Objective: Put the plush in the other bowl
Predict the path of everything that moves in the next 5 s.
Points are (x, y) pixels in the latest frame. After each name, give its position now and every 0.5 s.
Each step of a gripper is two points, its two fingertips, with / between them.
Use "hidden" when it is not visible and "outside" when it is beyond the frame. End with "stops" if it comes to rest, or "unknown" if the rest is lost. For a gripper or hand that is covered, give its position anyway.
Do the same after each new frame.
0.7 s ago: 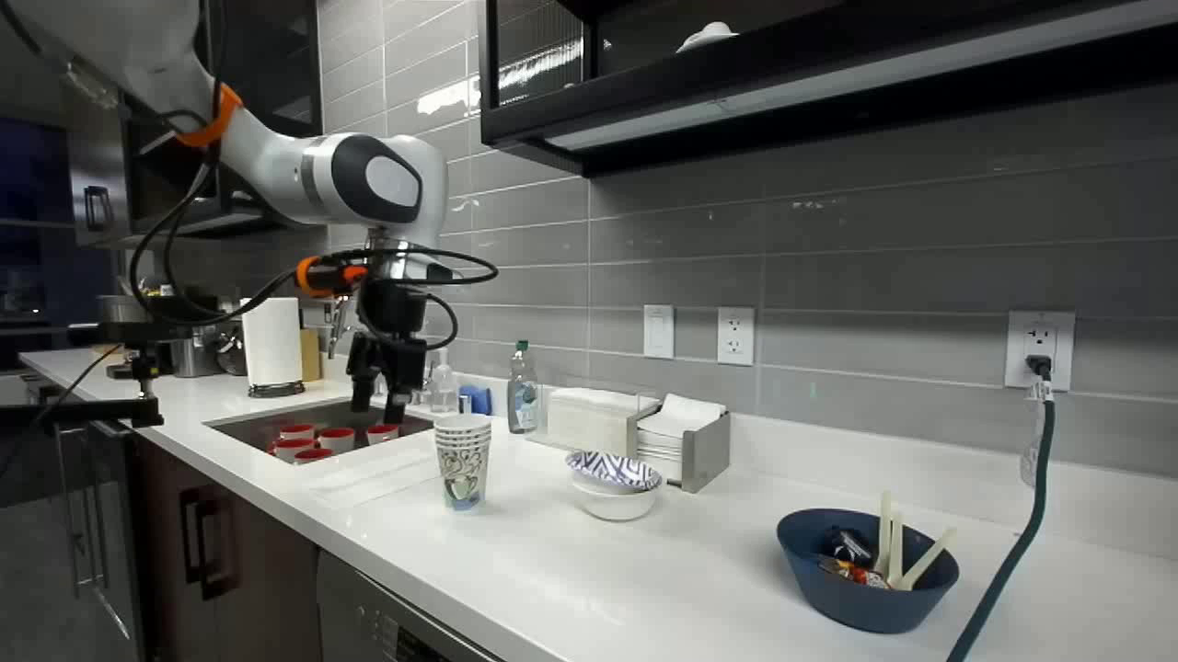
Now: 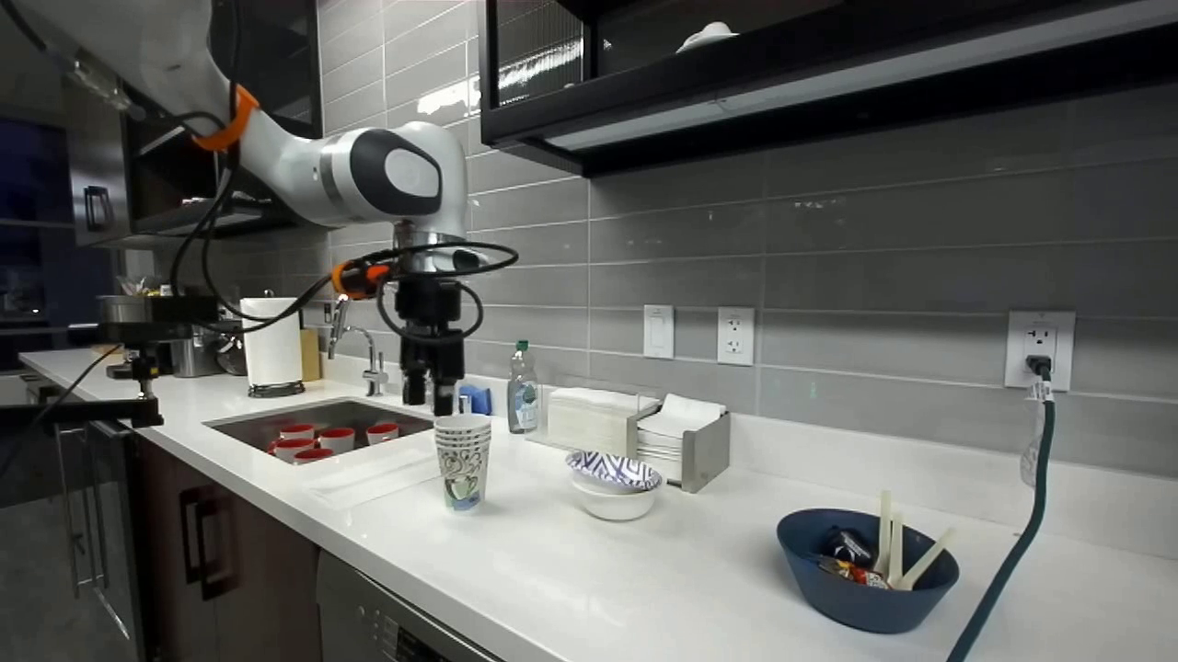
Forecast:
gripper: (441, 414)/(417, 405) (587, 412)/(559, 414) (636, 435)/(611, 431) (805, 485)/(758, 463) (820, 501)/(773, 474) (816, 529)/(767, 493) (836, 541)/(784, 498) (863, 547)/(811, 507) (869, 566)/(832, 536) (857, 530)/(850, 525) (810, 469)/(801, 464)

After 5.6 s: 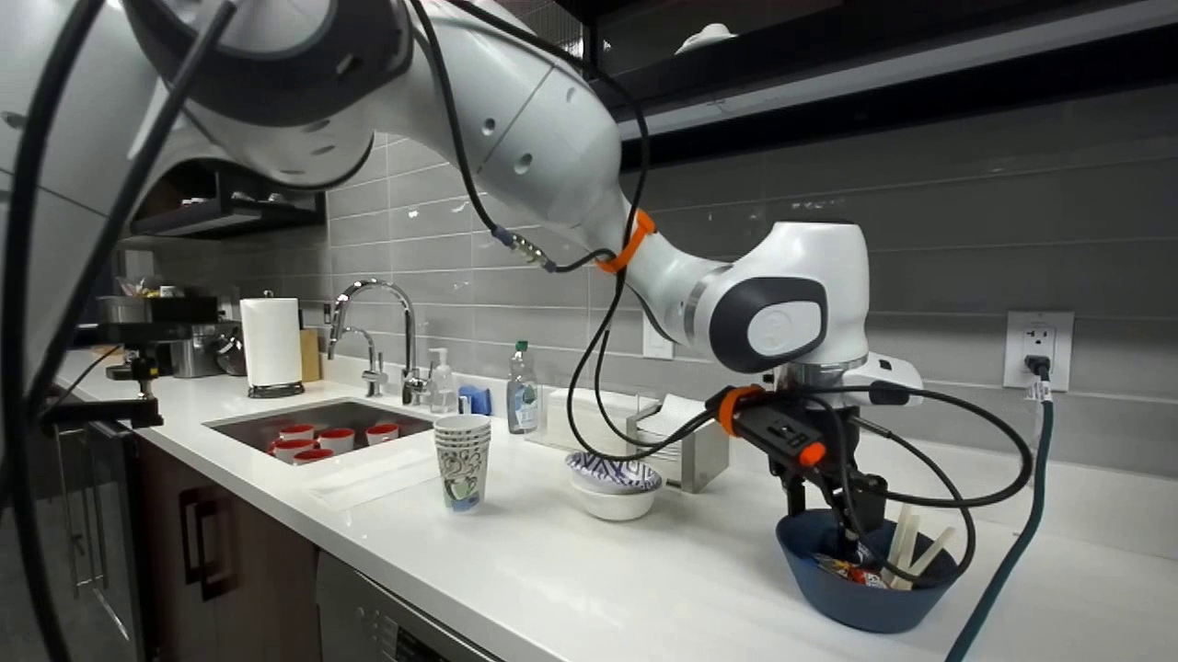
dark plush toy: (850, 548) (850, 548) (850, 548) (854, 546) (851, 517) (823, 483) (723, 442) (605, 426) (572, 430) (580, 443) (593, 458)
red snack packet: (861, 576) (861, 576) (861, 576) (865, 572) (869, 547) (845, 513) (743, 469) (629, 448) (598, 448) (605, 459) (616, 472)
cream plastic utensil: (898, 539) (898, 540) (898, 541) (894, 541) (886, 522) (853, 492) (748, 446) (635, 431) (605, 435) (611, 449) (622, 464)
gripper: (846, 551)/(800, 517) (878, 546)/(820, 505) (887, 565)/(831, 521) (873, 577)/(842, 552) (874, 548)/(855, 533) (850, 506)/(832, 492) (736, 457)/(721, 445) (616, 437)/(600, 425) (578, 436)/(562, 427) (598, 456)/(582, 448) (616, 474)/(591, 462)

